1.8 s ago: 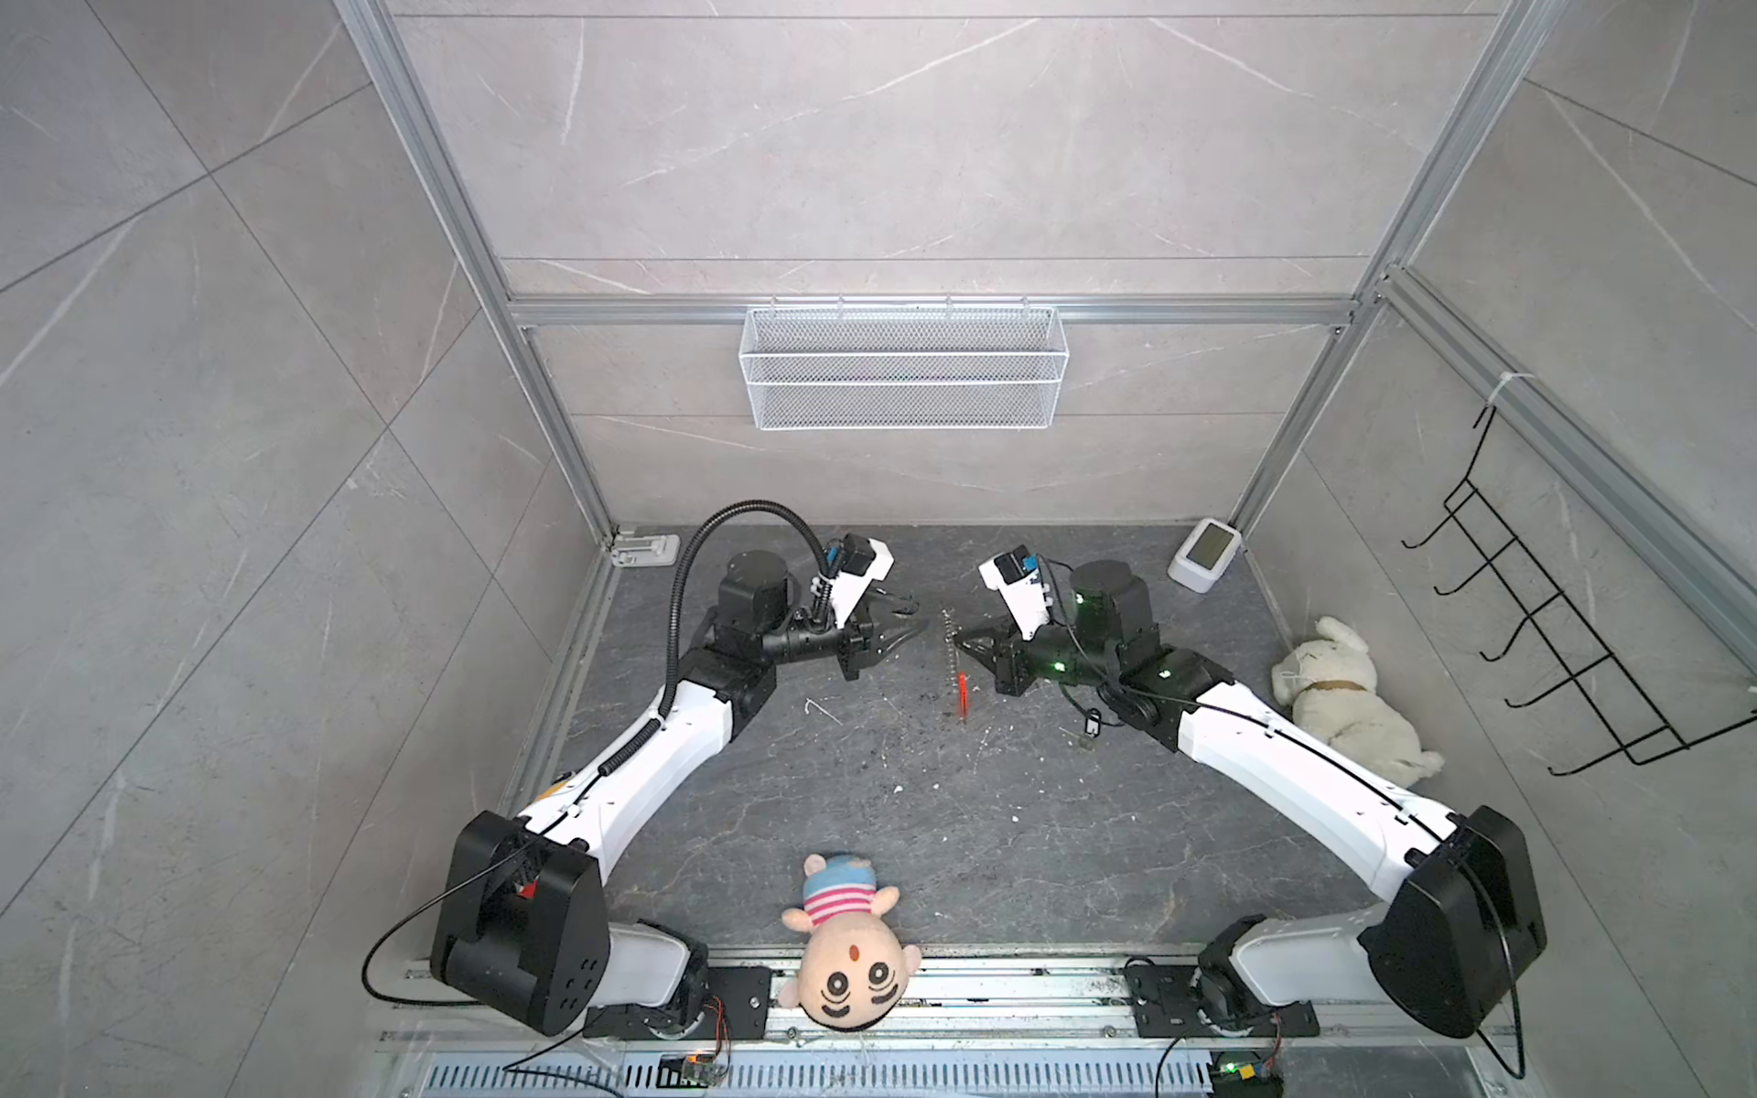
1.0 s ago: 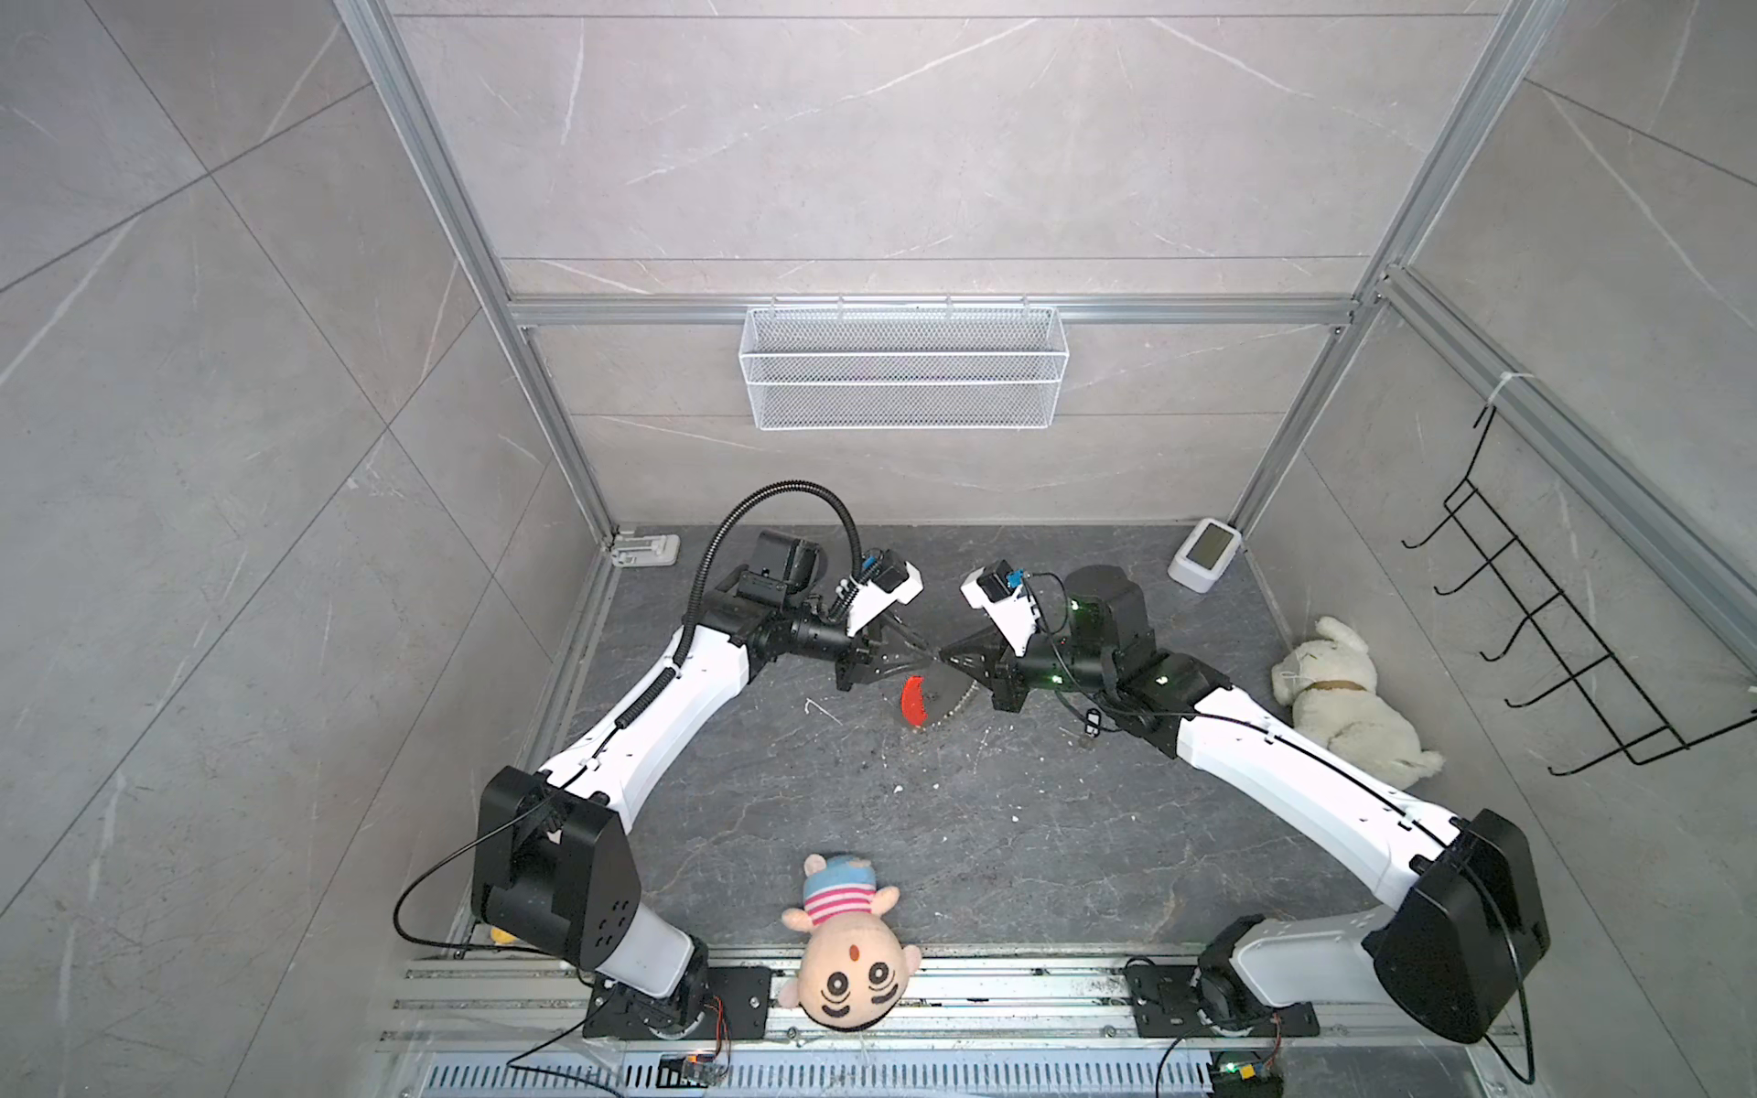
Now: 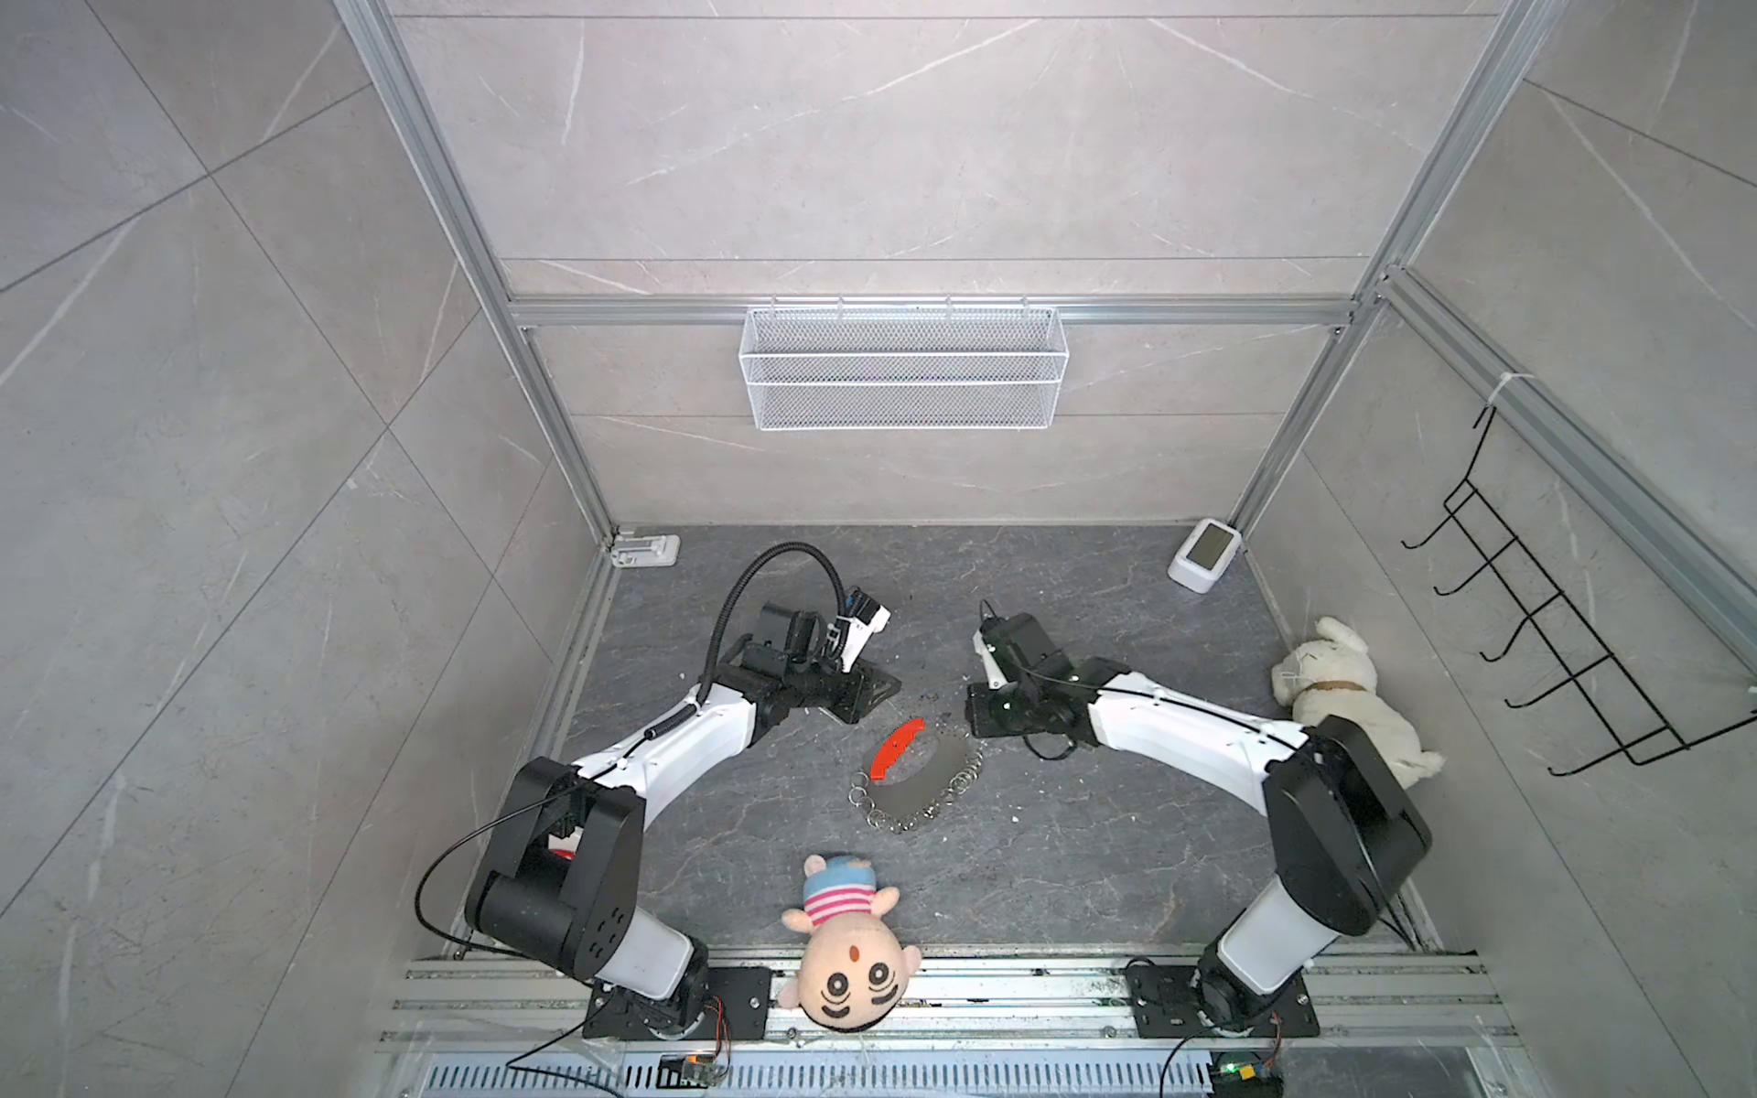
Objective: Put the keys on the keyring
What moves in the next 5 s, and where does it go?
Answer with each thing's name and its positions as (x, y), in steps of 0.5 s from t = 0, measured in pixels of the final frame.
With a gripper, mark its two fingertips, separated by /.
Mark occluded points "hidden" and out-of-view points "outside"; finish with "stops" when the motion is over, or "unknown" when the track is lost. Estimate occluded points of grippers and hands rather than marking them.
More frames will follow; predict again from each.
metal keyring plate with red handle: (917, 771) (917, 771) (917, 771) (917, 771) (917, 771) (917, 780) (945, 753) (953, 748) (962, 715) stops
left gripper: (900, 681)/(898, 689) (928, 713)/(923, 728) (951, 724)/(941, 738) (955, 731)/(944, 743) (955, 736)/(944, 747) (955, 745)/(944, 758) (958, 717)/(952, 727) (962, 691)/(960, 699) (966, 685)/(966, 693) stops
right gripper: (969, 705)/(972, 722) (1003, 701)/(1006, 717) (1021, 698)/(1022, 714) (1022, 697)/(1022, 714) (1021, 697)/(1021, 714) (1030, 693)/(1030, 709) (1015, 682)/(1015, 694) (995, 679)/(995, 687) (976, 693)/(976, 702) (968, 688)/(969, 696) (963, 681)/(965, 692)

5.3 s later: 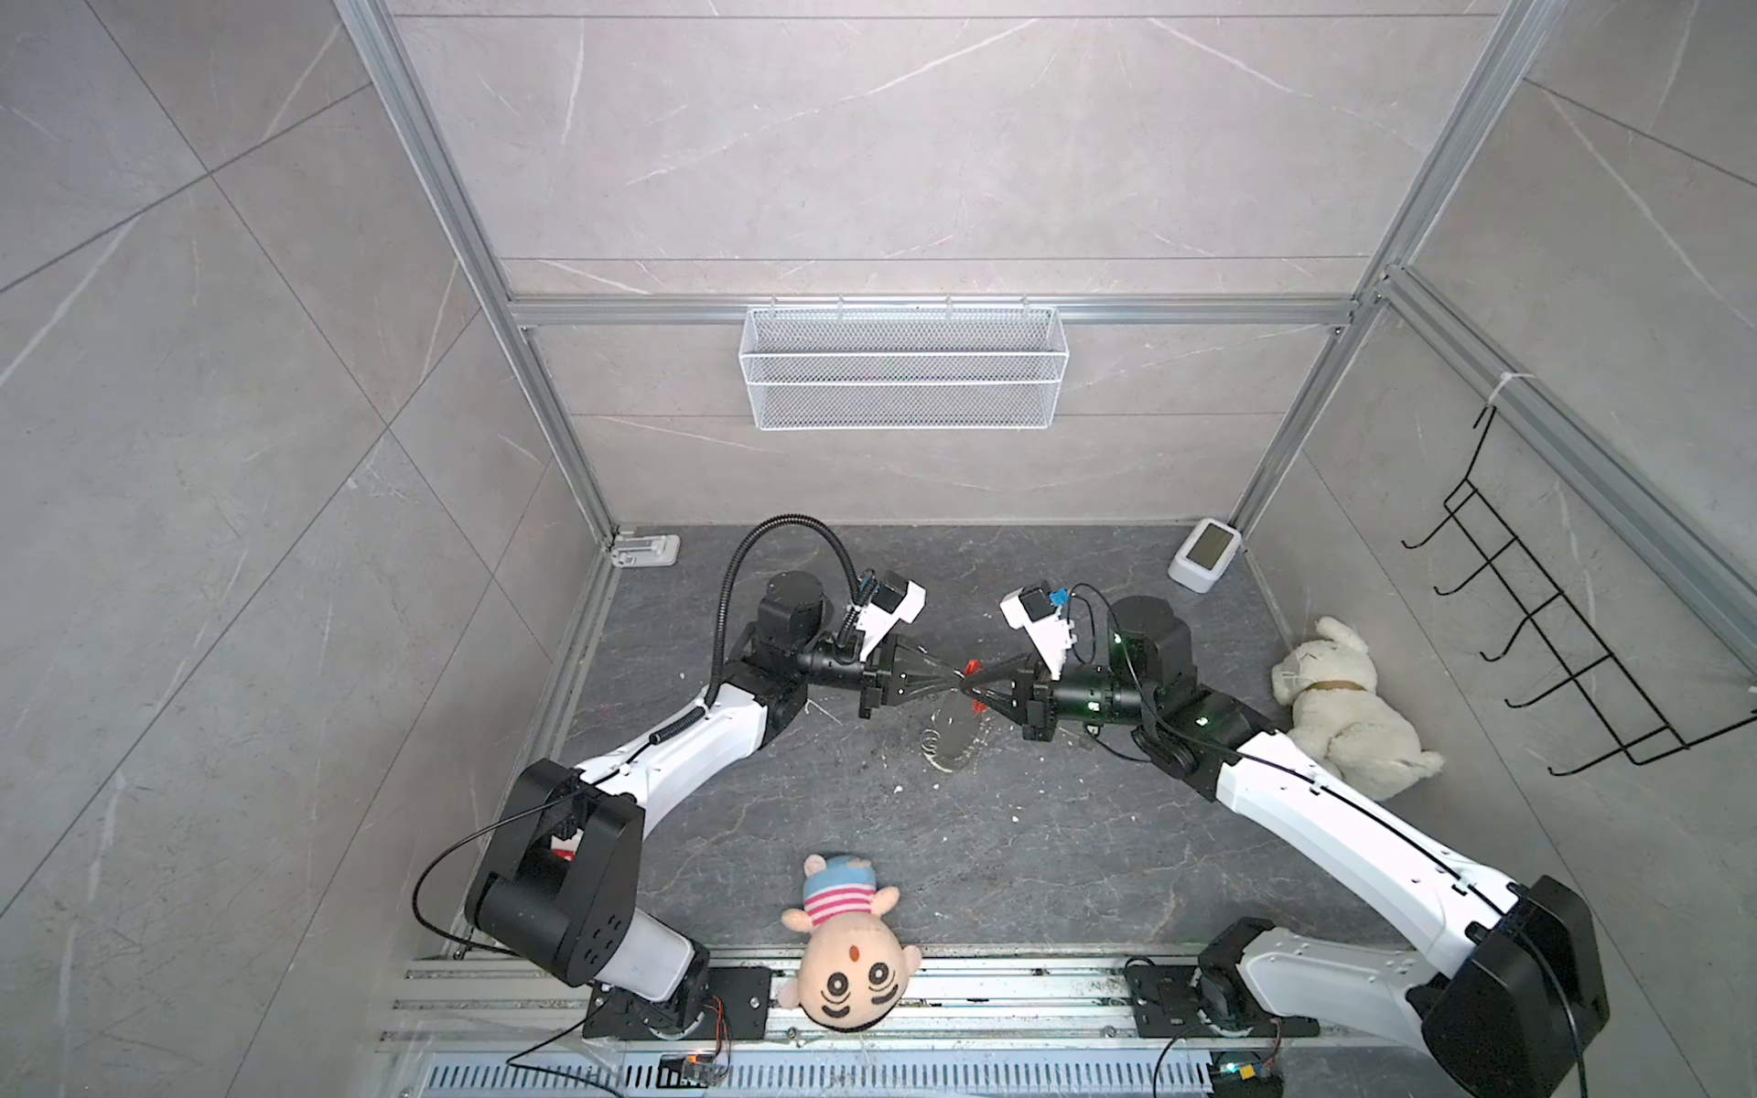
left gripper: (964, 675)/(964, 684) (961, 673)/(961, 681) (964, 671)/(964, 679) (961, 664)/(961, 672) (956, 660)/(956, 668) (954, 665)/(954, 673) (955, 673)/(955, 681) (941, 667)/(941, 679) (930, 663)/(929, 678) (936, 677)/(933, 686) (939, 684)/(938, 693)

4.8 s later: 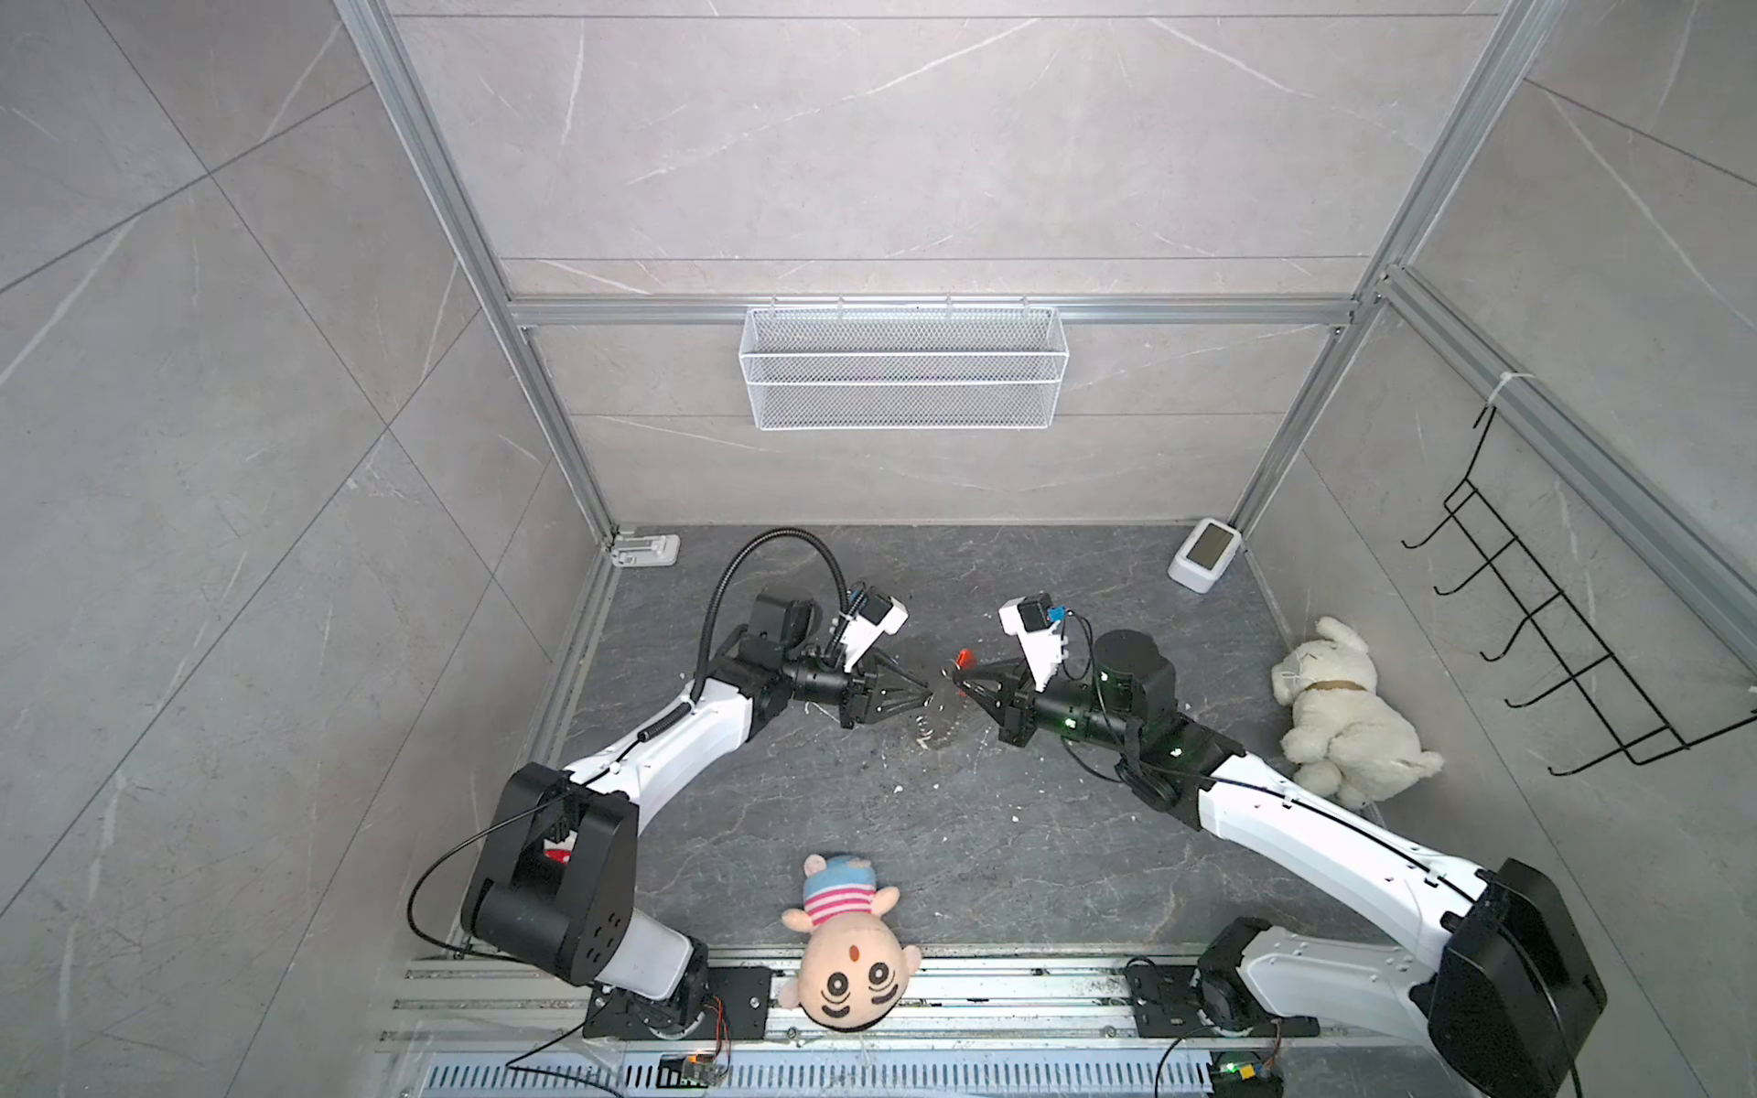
left gripper: (931, 689)/(928, 697) (953, 675)/(953, 686) (954, 682)/(954, 694) (921, 651)/(921, 669) (910, 654)/(912, 677) (920, 668)/(920, 681) (925, 672)/(925, 680) (923, 673)/(923, 681) (925, 685)/(925, 693) (928, 640)/(928, 649) (936, 642)/(935, 651)
right gripper: (953, 673)/(953, 681) (950, 637)/(953, 648) (946, 640)/(949, 648) (940, 663)/(941, 671) (934, 674)/(934, 682) (931, 675)/(931, 684) (930, 675)/(930, 683) (930, 670)/(929, 679) (944, 650)/(938, 665) (950, 640)/(951, 649) (992, 666)/(994, 679)

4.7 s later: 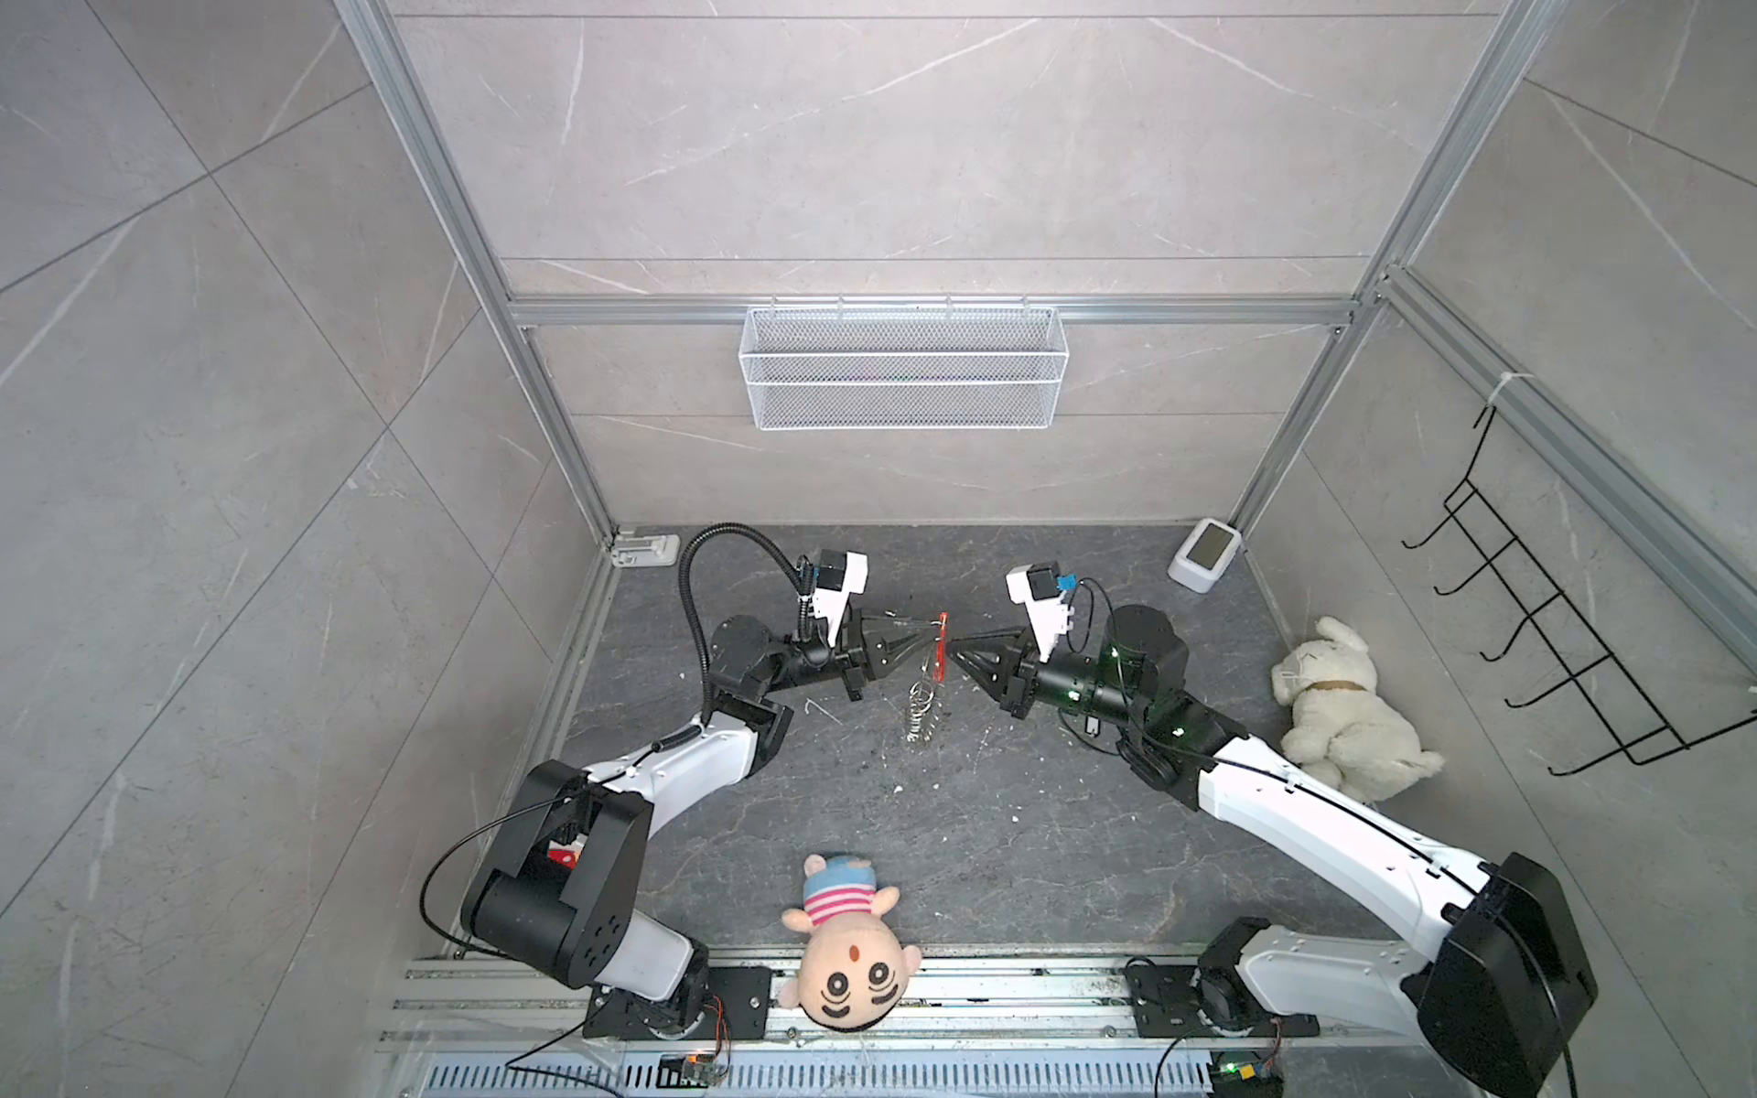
metal keyring plate with red handle: (928, 681) (943, 715) (931, 701) (904, 699) (900, 704) (900, 701) (913, 698) (934, 706) stops
black-headed key: (1093, 725) hidden hidden hidden hidden (1032, 691) (981, 692) (963, 706) (954, 702) stops
left gripper: (931, 631)/(931, 640) (941, 652)/(939, 660) (936, 662)/(933, 671) (911, 659)/(908, 668) (904, 657)/(902, 665) (904, 655)/(902, 663) (918, 662)/(915, 670) (939, 676)/(936, 684) stops
right gripper: (947, 640)/(950, 651) (1031, 689)/(1032, 704) (1080, 723)/(1080, 739) (1077, 722)/(1077, 739) (1071, 706)/(1073, 720) (1043, 687)/(1044, 697) (992, 683)/(992, 691) (968, 693)/(969, 701) (959, 688)/(961, 696) (953, 682)/(956, 690) (948, 676)/(953, 687)

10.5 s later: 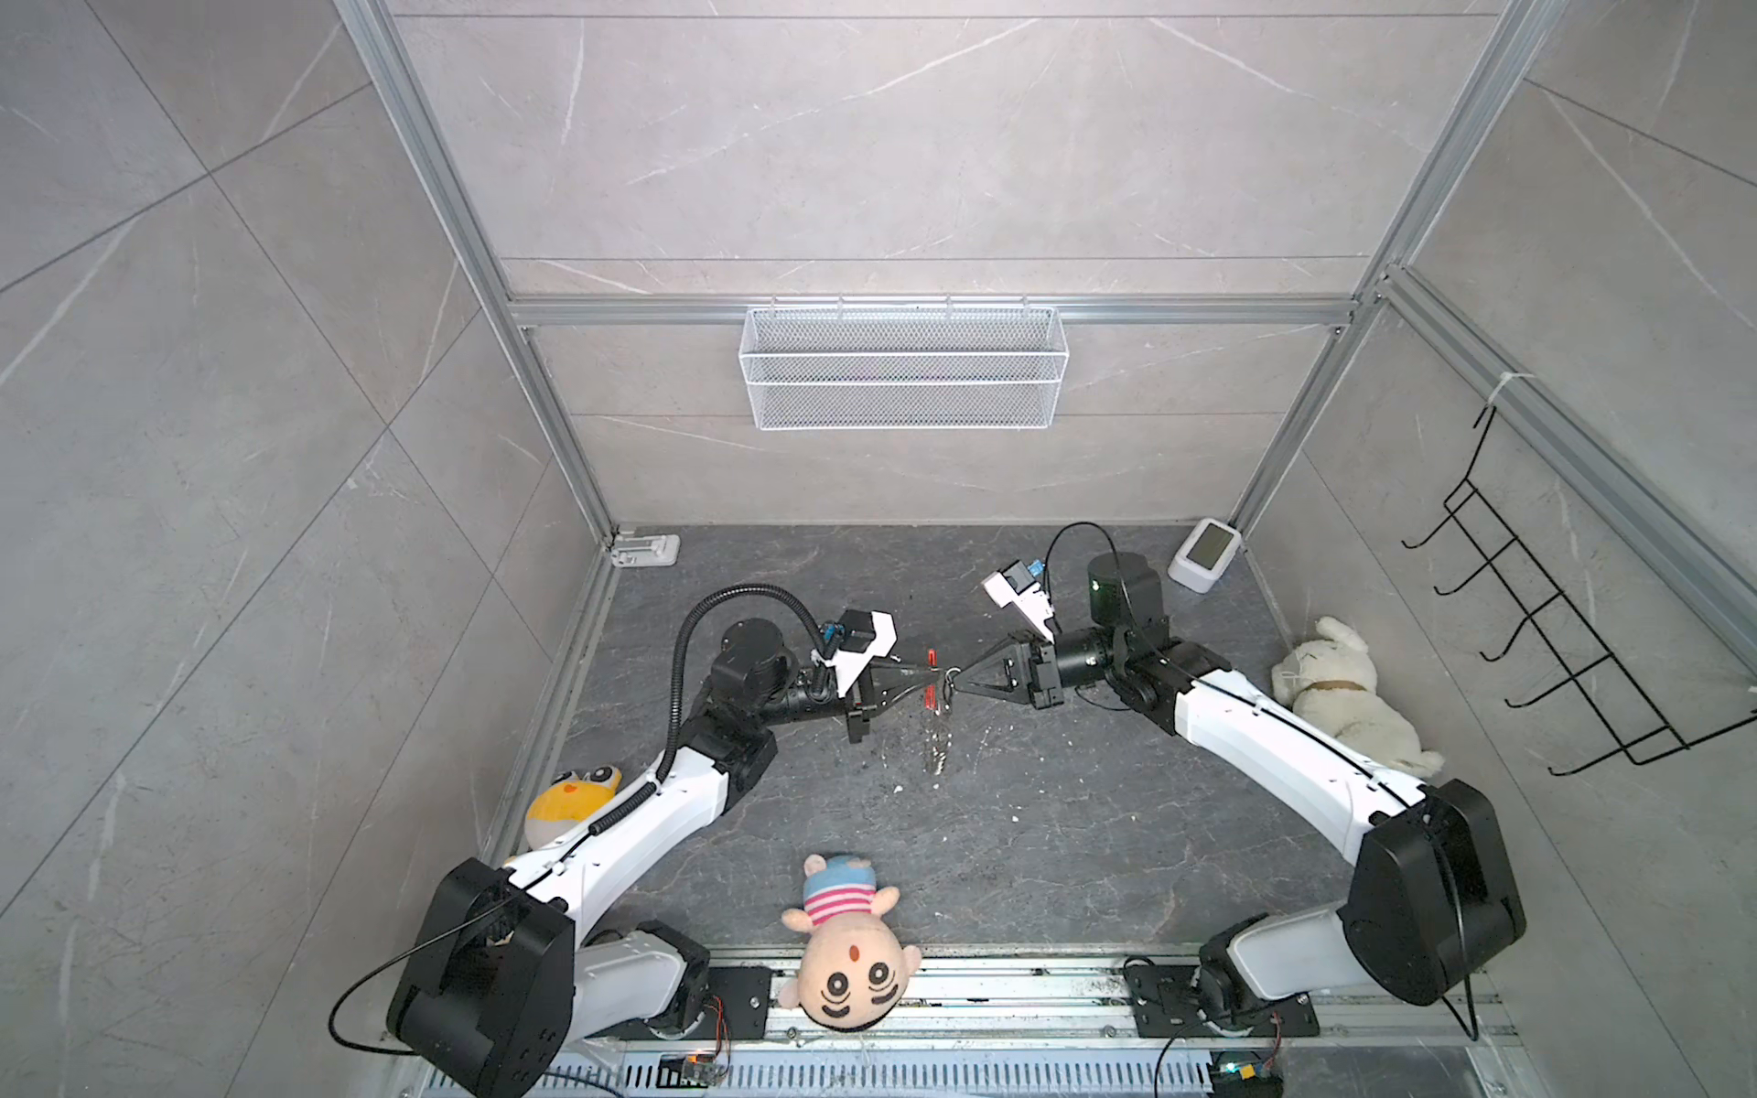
black-headed key: (947, 689) (947, 694) (944, 692) (952, 682) (959, 672) (966, 662) (1003, 723) (1012, 734) stops
right gripper: (955, 675)/(958, 689) (950, 667)/(961, 683) (944, 664)/(958, 678) (954, 659)/(965, 673) (965, 653)/(971, 667) (975, 648)/(977, 662) (1001, 717)/(1006, 728) (1004, 725)/(1015, 736) (990, 694)/(998, 706) (975, 665)/(980, 680) (966, 648)/(969, 664)

